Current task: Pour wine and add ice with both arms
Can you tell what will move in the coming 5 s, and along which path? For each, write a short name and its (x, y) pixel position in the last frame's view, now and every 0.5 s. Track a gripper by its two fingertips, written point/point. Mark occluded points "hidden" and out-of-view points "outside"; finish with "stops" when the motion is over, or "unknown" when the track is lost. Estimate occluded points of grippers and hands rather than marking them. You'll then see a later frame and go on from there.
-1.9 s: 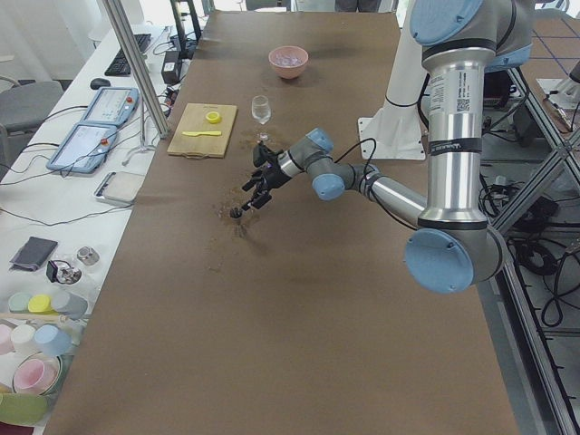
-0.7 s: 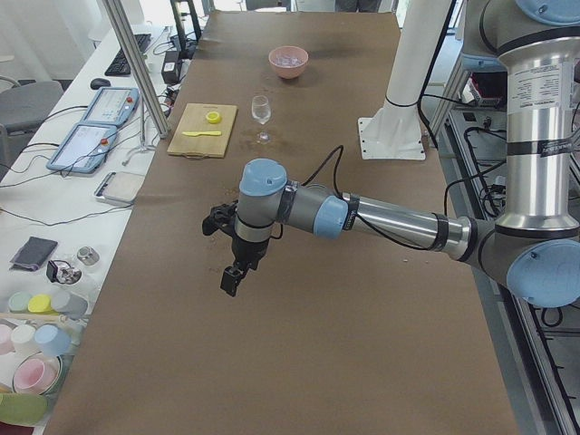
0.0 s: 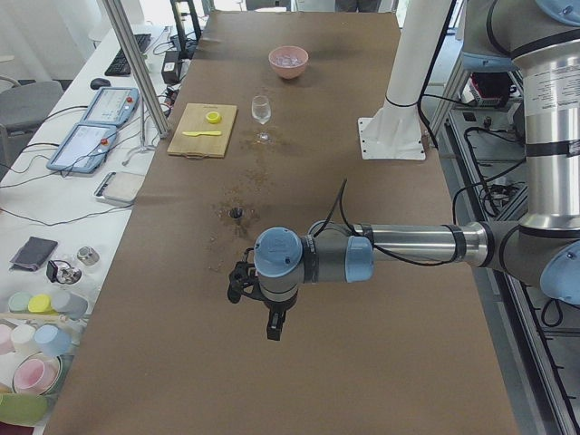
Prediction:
robot's right gripper: (276, 5)/outside (279, 26)/(281, 18) (286, 51)/(287, 41) (285, 60)/(285, 50) (284, 60)/(284, 55) (285, 62)/(284, 56) (286, 64)/(285, 58) (286, 64)/(286, 59) (286, 64)/(286, 60) (283, 56)/(283, 54) (267, 59)/(266, 58)

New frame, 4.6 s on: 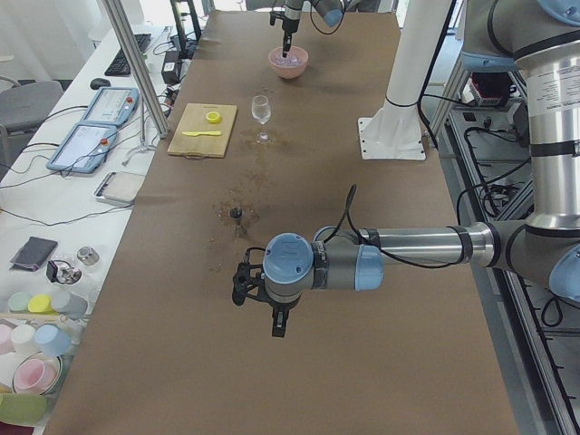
clear ice cube: (285, 56) (276, 66) (268, 76) (267, 82) (265, 88) (264, 93) (262, 98) (263, 101) (263, 106) (261, 116) (261, 116)
robot's left gripper: (279, 327)/(283, 292) (279, 328)/(283, 293) (279, 329)/(284, 294) (279, 330)/(284, 294) (280, 331)/(284, 295) (280, 331)/(284, 296) (280, 332)/(284, 296) (280, 334)/(284, 299) (278, 337)/(283, 301) (270, 329)/(274, 293) (257, 316)/(259, 282)
robot's right gripper: (279, 54)/(279, 51) (266, 64)/(266, 63) (266, 79)/(266, 77) (266, 85)/(266, 83) (264, 90)/(264, 86) (261, 93)/(261, 90) (260, 97)/(260, 93) (262, 100)/(261, 91) (263, 100)/(262, 86) (257, 81)/(254, 69) (256, 48)/(252, 40)

